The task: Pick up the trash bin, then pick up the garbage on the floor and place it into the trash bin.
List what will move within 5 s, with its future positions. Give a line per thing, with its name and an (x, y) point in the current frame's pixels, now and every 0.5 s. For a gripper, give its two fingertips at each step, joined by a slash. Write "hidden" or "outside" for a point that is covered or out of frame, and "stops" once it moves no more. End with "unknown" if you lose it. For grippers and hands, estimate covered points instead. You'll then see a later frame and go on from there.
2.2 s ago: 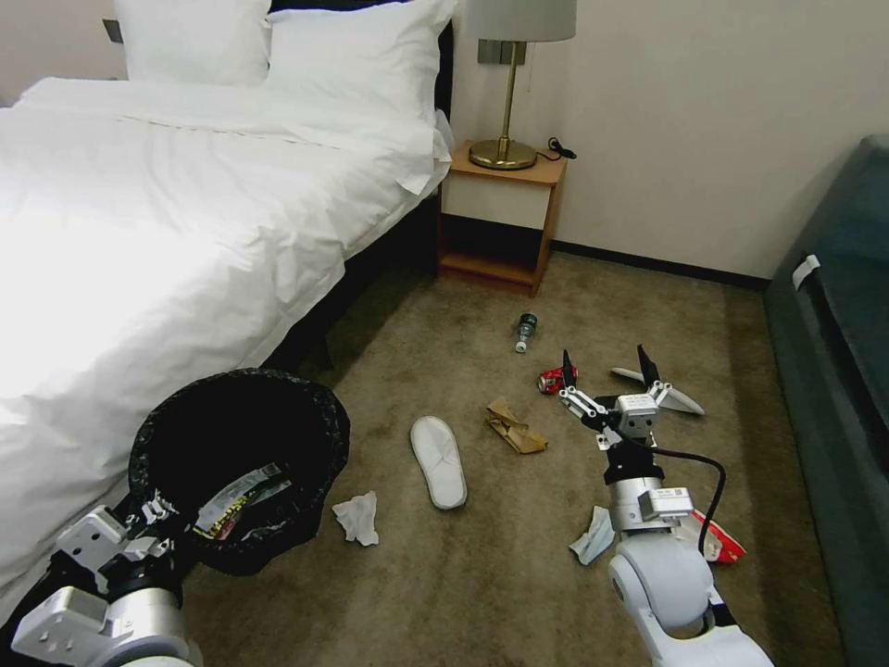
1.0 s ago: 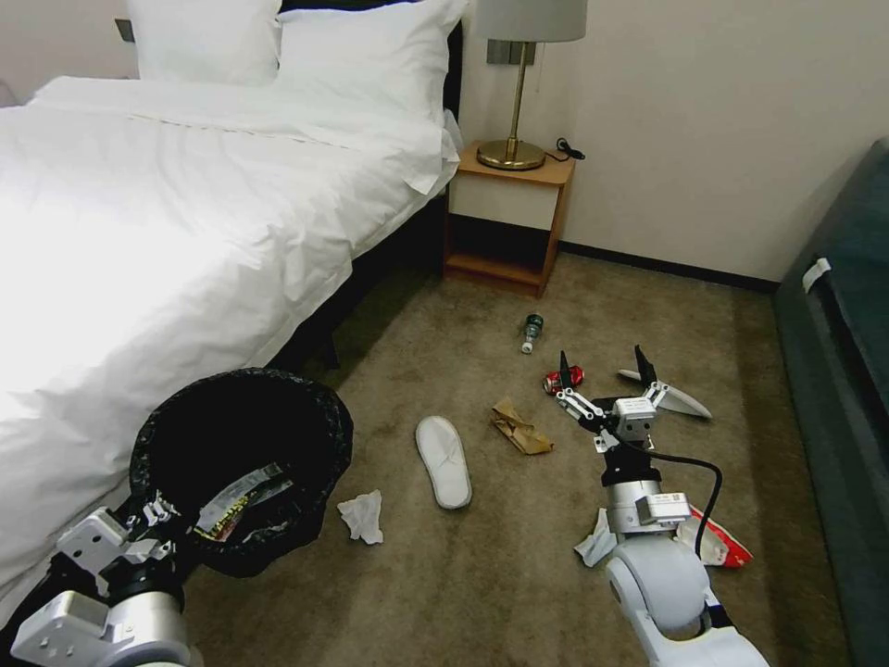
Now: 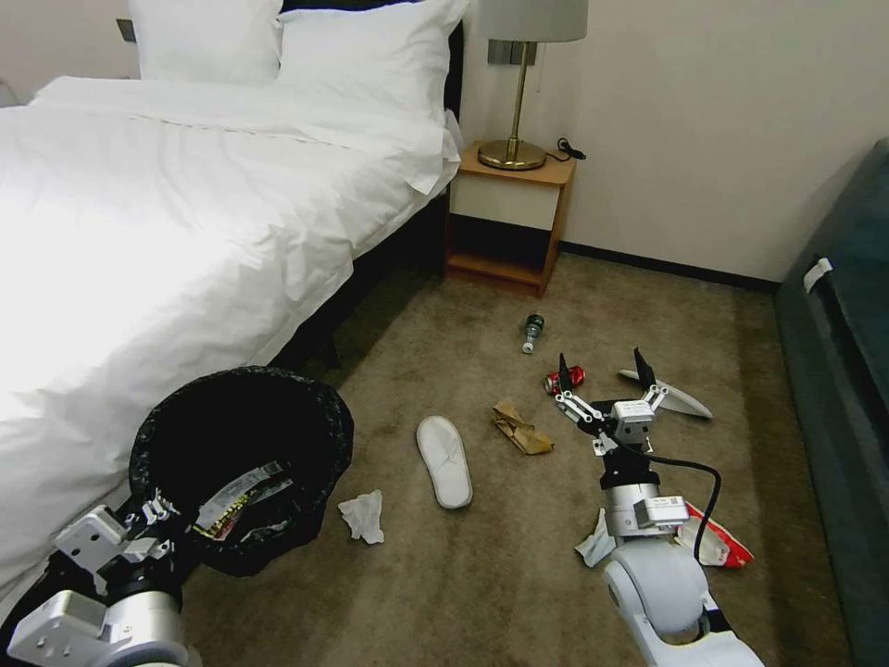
black-lined trash bin: (242, 468) (242, 469) (246, 471) (256, 478) (292, 504) (287, 503) (281, 502) (276, 500) (277, 497) stops
crumpled white tissue: (363, 517) (387, 514) (400, 516) stops
light blue face mask: (600, 538) (624, 538) hidden (640, 539) stops
robot's left gripper: (149, 487)/(152, 484) (152, 488)/(156, 485) (155, 489)/(158, 486) (165, 495)/(168, 492) (201, 514)/(204, 511) (196, 514)/(199, 511) (188, 513)/(191, 510) (187, 514)/(190, 511) (189, 511)/(192, 508) stops
robot's right gripper: (634, 354)/(562, 359) (634, 352)/(562, 357) (606, 366)/(540, 371) (517, 429)/(467, 425) (460, 457)/(413, 460) (443, 475)/(399, 484) (432, 492)/(390, 509) (425, 507)/(384, 527) (443, 510)/(403, 527) (423, 509)/(403, 519) (416, 516)/(416, 516)

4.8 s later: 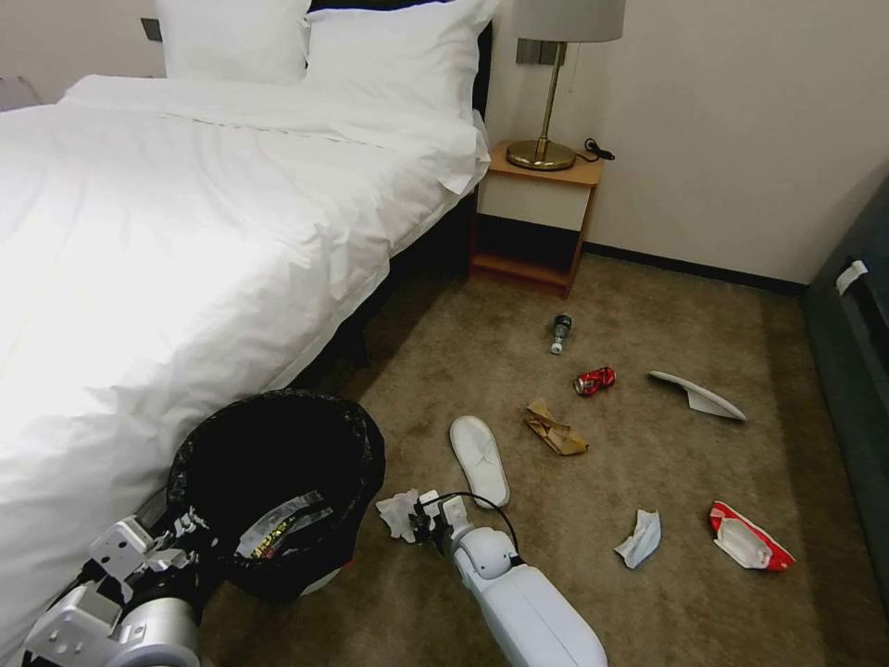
black-lined trash bin: (276, 493) (276, 492) (279, 489) (286, 486) (291, 488) (289, 481) (287, 477) stops
robot's left gripper: (187, 507)/(190, 504) (188, 506)/(191, 503) (187, 504)/(190, 501) (202, 498)/(205, 495) (202, 497)/(206, 494) (199, 493)/(202, 490) stops
robot's right gripper: (419, 513)/(411, 517) (415, 510)/(415, 510) (397, 496)/(397, 496) (423, 442)/(423, 442) (446, 476)/(435, 479) (455, 511)/(420, 520) (433, 503)/(392, 518) (453, 507)/(413, 523) (447, 504)/(408, 522) (448, 507)/(413, 526) (424, 503)/(402, 519)

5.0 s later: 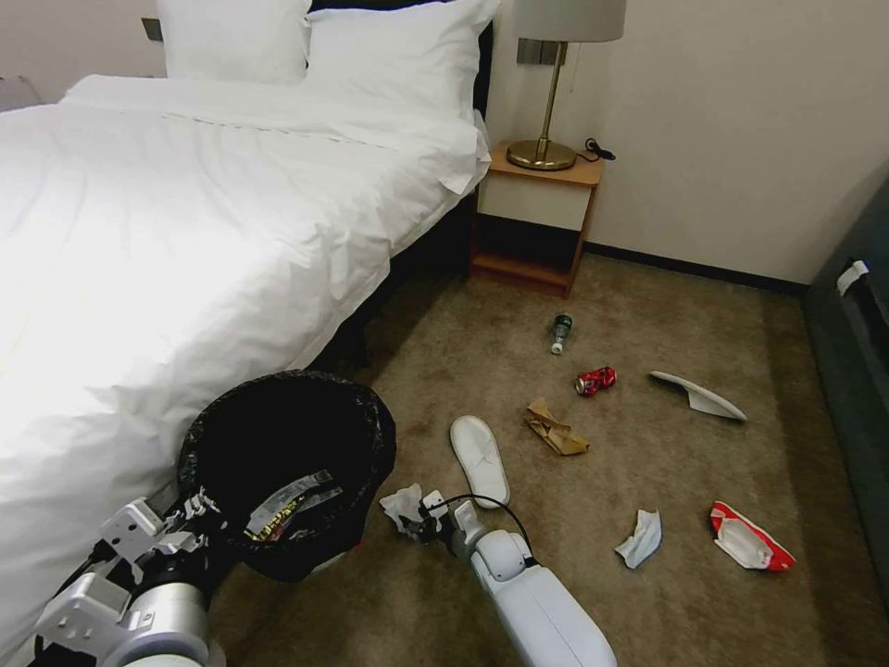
crumpled white tissue: (404, 510) (404, 510) (404, 510) (404, 510) (404, 510) (404, 510) (408, 509) (414, 509) (421, 508) stops
light blue face mask: (640, 539) (640, 539) (640, 539) (640, 539) (640, 539) (640, 539) (645, 542) (651, 546) (659, 551) stops
robot's right gripper: (424, 503)/(402, 519) (420, 492)/(410, 499) (425, 493)/(412, 502) (434, 491)/(404, 513) (437, 493)/(402, 517) (436, 485)/(400, 507) (435, 487)/(399, 509) (435, 488)/(399, 510) (438, 488)/(402, 511) (456, 490)/(419, 509) (454, 495)/(419, 516)

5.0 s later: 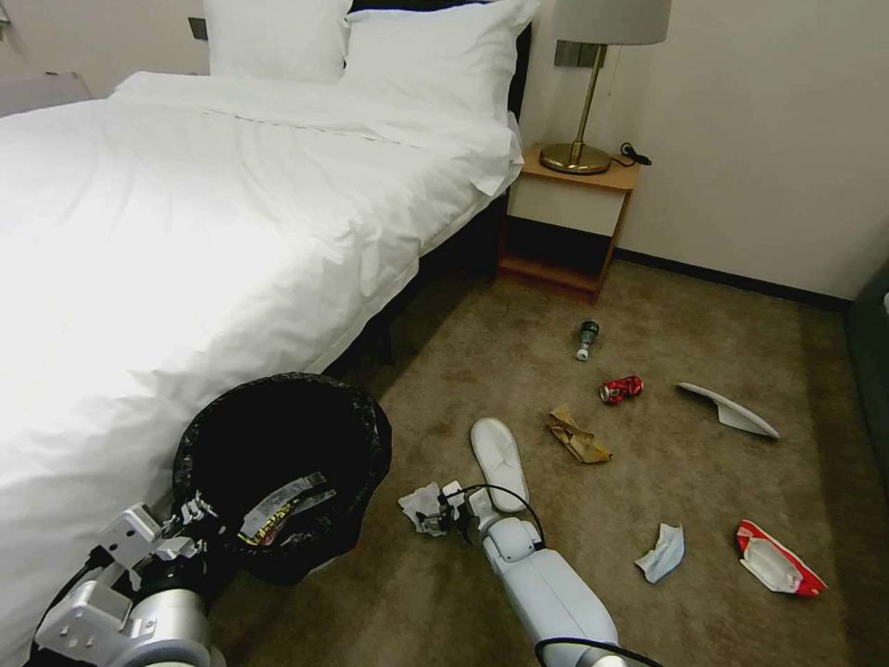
black-lined trash bin: (282, 475) (282, 471) (282, 472) (284, 474) (302, 489) (320, 503) (349, 511) (388, 514) (423, 516) (422, 513) (418, 508)
crumpled white tissue: (424, 509) (422, 510) (424, 510) (426, 503) (432, 450) (439, 397) (440, 383) (438, 403) (435, 423) (419, 449) (405, 478)
robot's left gripper: (192, 490)/(196, 487) (192, 485)/(195, 483) (193, 484)/(196, 482) (192, 485)/(195, 483) (192, 486)/(195, 483) (214, 500)/(217, 498) (271, 521)/(274, 519) (323, 517)/(326, 515) (345, 509)/(348, 507) (347, 507)/(350, 505) (339, 504)/(341, 502)
robot's right gripper: (454, 495)/(419, 516) (446, 498)/(413, 524) (436, 499)/(415, 516) (427, 504)/(424, 506) (422, 495)/(422, 495) (413, 407)/(413, 407) (476, 337)/(476, 337) (462, 352)/(462, 352) (438, 421)/(437, 421) (439, 433)/(425, 446) (453, 432)/(411, 473)

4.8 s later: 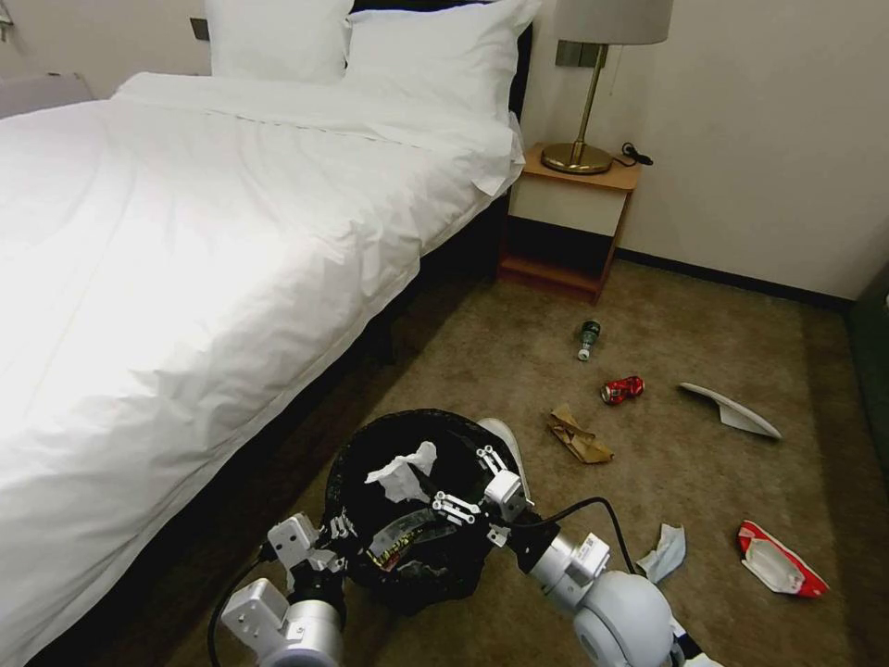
black-lined trash bin: (418, 509) (417, 507) (418, 510) (413, 508) (403, 503) (377, 493) (346, 477) (338, 474) (330, 471) (324, 468) (317, 464)
crumpled white tissue: (404, 472) (407, 488) (434, 480) (450, 519) (441, 527) (408, 516) (383, 498) (374, 495) (366, 493) (363, 490) (358, 485)
light blue face mask: (663, 553) (663, 553) (663, 553) (663, 553) (663, 553) hidden (658, 551) (648, 544) (632, 535) (594, 516) (580, 518)
robot's left gripper: (340, 504)/(342, 502) (338, 503)/(341, 501) (338, 504)/(341, 502) (335, 503)/(338, 501) (329, 503)/(331, 501) (289, 496)/(292, 494) (252, 478)/(255, 476) (247, 478)/(250, 476) (246, 479)/(249, 477) (241, 477)/(244, 475) (232, 475)/(235, 472)
robot's right gripper: (446, 434)/(414, 465) (465, 431)/(415, 477) (495, 451)/(441, 473) (487, 458)/(433, 474) (482, 442)/(427, 459) (626, 304)/(547, 319) (758, 321)/(659, 328) (838, 344)/(734, 338) (840, 351)/(737, 345) (817, 356)/(718, 351) (799, 357)/(703, 353)

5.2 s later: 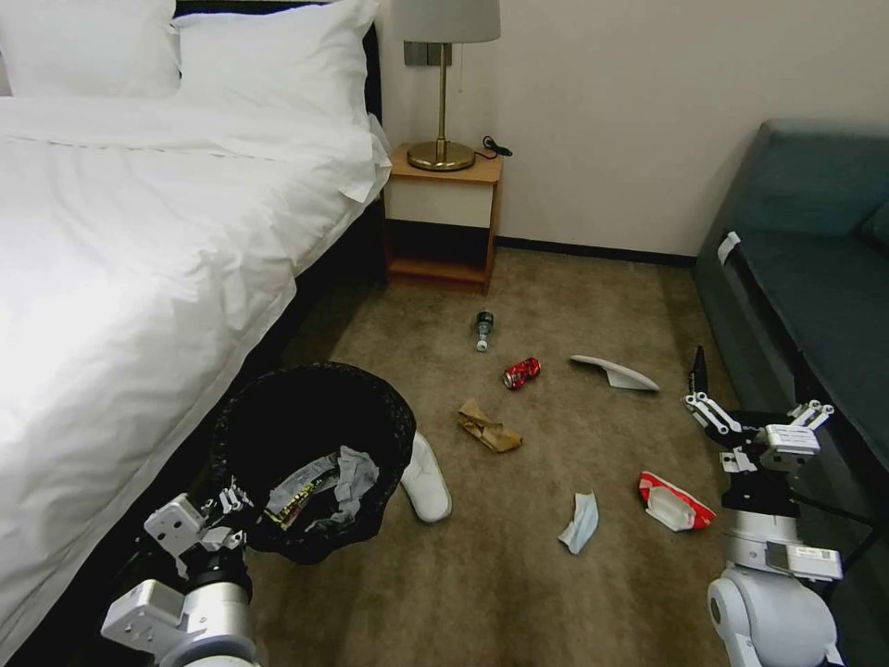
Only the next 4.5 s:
light blue face mask: (581, 524) (589, 554) (589, 553) (589, 553) (589, 553) (589, 553) (589, 553) (590, 555) (592, 557) (594, 561)
robot's right gripper: (797, 357)/(701, 353) (778, 357)/(685, 354) (694, 422)/(627, 409) (585, 493)/(535, 486) (576, 512)/(529, 506) (607, 523)/(558, 516) (621, 536)/(572, 528) (611, 540)/(566, 533) (610, 544)/(586, 541) (601, 543)/(601, 543)

